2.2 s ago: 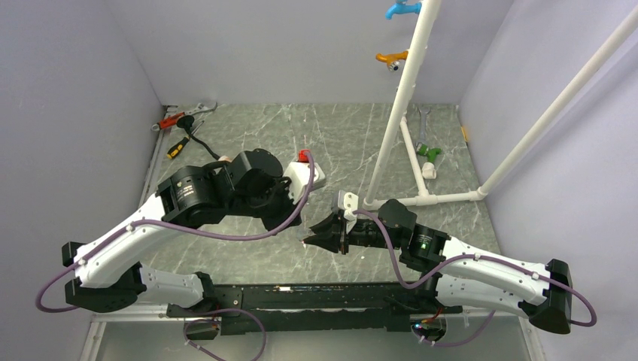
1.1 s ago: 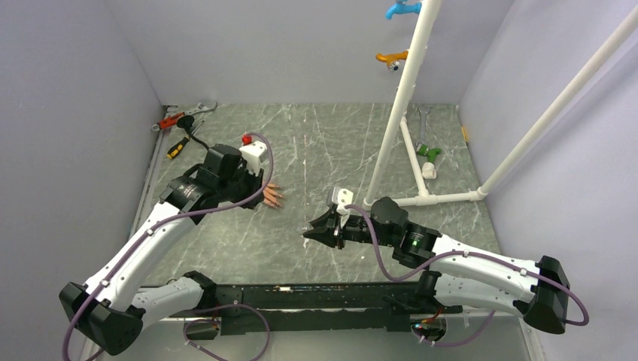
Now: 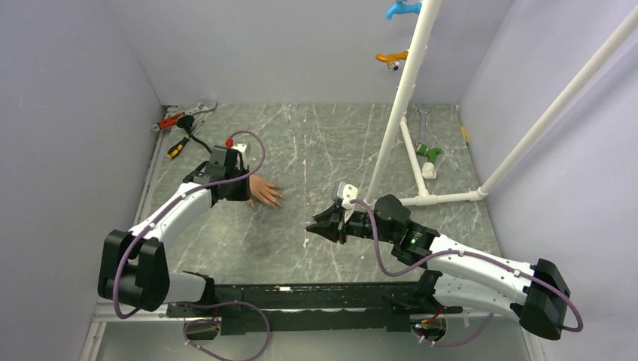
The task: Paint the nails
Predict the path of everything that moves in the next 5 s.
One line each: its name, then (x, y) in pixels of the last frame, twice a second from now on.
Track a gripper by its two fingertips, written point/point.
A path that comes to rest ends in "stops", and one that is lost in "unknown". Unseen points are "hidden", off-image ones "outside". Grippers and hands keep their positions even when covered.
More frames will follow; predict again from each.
robot's left gripper: (246, 195)/(250, 195) (246, 201)/(250, 201) (248, 202)/(252, 202) (251, 202)/(254, 202) (253, 203)/(257, 204) (248, 198)/(251, 198) (250, 201)/(254, 201) (253, 202)/(256, 202) (256, 203)/(260, 204) (254, 201)/(258, 202) (252, 199)/(256, 199)

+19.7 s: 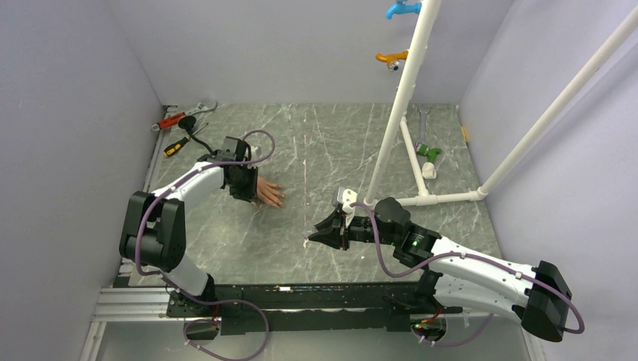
small nail polish bottle: (310, 232) (310, 232) (308, 230) (304, 223) stops
robot's left gripper: (253, 201)/(257, 201) (259, 206)/(262, 206) (258, 191)/(261, 192) (251, 184)/(254, 184) (245, 194)/(248, 193) (247, 197)/(250, 196) (247, 204)/(250, 203) stops
robot's right gripper: (310, 234)/(311, 229) (310, 234)/(311, 229) (308, 233)/(309, 228) (301, 225)/(303, 220) stops

